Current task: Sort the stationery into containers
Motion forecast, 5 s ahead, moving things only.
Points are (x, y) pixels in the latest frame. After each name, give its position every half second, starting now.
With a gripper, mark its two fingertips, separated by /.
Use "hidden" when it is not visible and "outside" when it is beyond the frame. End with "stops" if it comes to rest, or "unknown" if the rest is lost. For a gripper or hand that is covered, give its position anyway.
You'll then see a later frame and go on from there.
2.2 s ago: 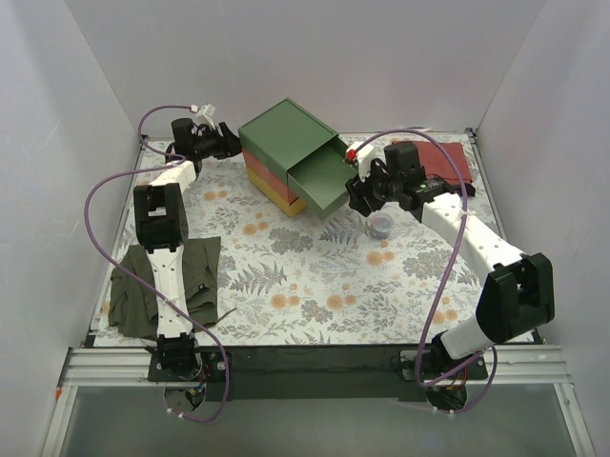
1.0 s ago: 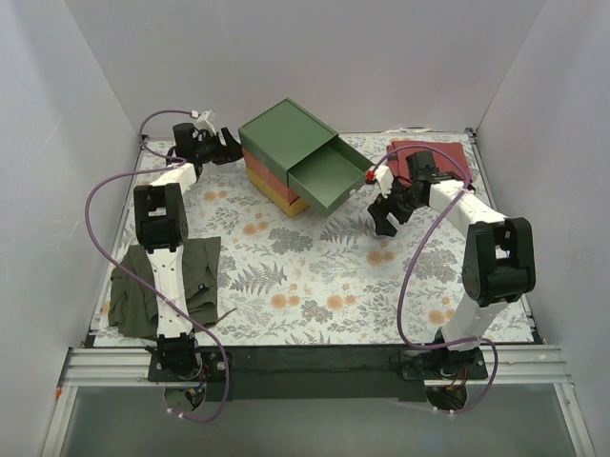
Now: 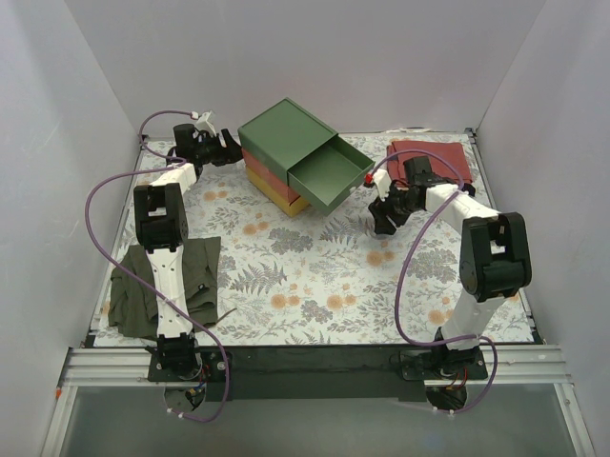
small clear round tub of paper clips: hidden hidden (396, 149) (361, 153) (345, 157) (341, 168) (342, 173) (340, 169) (328, 157) stops
green drawer: (329, 173) (329, 173) (329, 173) (329, 173) (329, 173) (329, 173) (329, 173) (322, 169) (311, 159) stops
robot's left gripper: (237, 155)/(249, 153) (238, 155)/(250, 152) (239, 151)/(251, 149) (239, 152)/(251, 150) (239, 154)/(251, 151) (239, 153)/(250, 151) (238, 150)/(249, 148) (236, 138)/(247, 137) (239, 144)/(251, 142) stops
robot's right gripper: (377, 231)/(386, 217) (384, 219)/(394, 202) (394, 156)/(407, 133) (357, 157)/(366, 137) (341, 163)/(350, 146) (336, 164)/(349, 143) (366, 178)/(366, 178) (358, 184)/(358, 184) (333, 150)/(333, 150) (319, 151)/(319, 151) (339, 155)/(339, 155)

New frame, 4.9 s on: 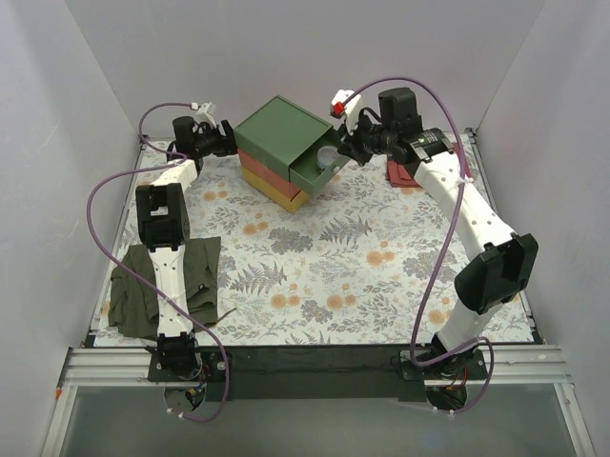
green drawer: (310, 159) (309, 159) (295, 150) (287, 145) (287, 145) (287, 145) (288, 145) (289, 146) (293, 153) (283, 158) (276, 159)
green, red and yellow drawer unit: (284, 153) (284, 153) (284, 153) (284, 153) (284, 153) (284, 153) (285, 153) (287, 155) (293, 164) (284, 168) (277, 170)
robot's left gripper: (240, 144)/(251, 143) (240, 146)/(251, 144) (240, 146)/(251, 145) (239, 147)/(251, 146) (226, 147)/(237, 145) (218, 166)/(220, 165) (239, 169)/(240, 168) (246, 159)/(248, 158) (261, 152)/(263, 151) (256, 153)/(261, 151) (197, 140)/(218, 131)
robot's right gripper: (339, 150)/(339, 150) (340, 169)/(340, 169) (328, 165)/(328, 165) (313, 149)/(313, 149) (327, 156)/(327, 156) (363, 137)/(363, 137) (335, 144)/(335, 144) (323, 166)/(323, 166) (324, 168)/(324, 168) (323, 177)/(327, 176) (374, 162)/(401, 159)

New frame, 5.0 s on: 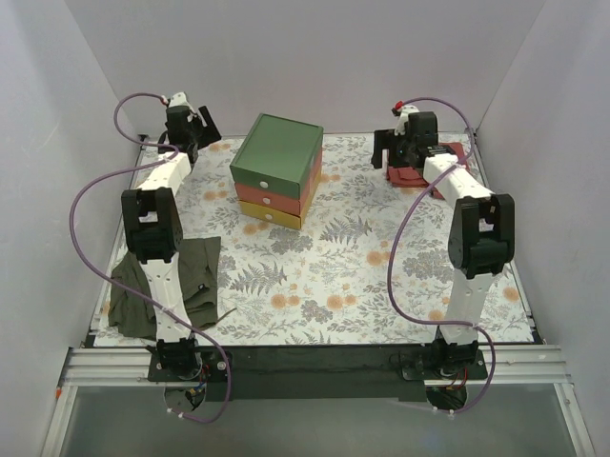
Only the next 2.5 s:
green drawer: (276, 159) (276, 159) (285, 160) (289, 161) (295, 162) (299, 163)
green, red and yellow drawer unit: (277, 170) (277, 170) (286, 170) (289, 171) (295, 173) (299, 173)
robot's left gripper: (197, 140)/(218, 131) (225, 184)/(229, 182) (249, 184)/(251, 183) (253, 188)/(254, 188) (258, 193)/(259, 193) (261, 196)/(266, 195)
robot's right gripper: (372, 161)/(399, 158) (365, 168)/(391, 162) (364, 169)/(391, 164) (364, 172)/(390, 168) stops

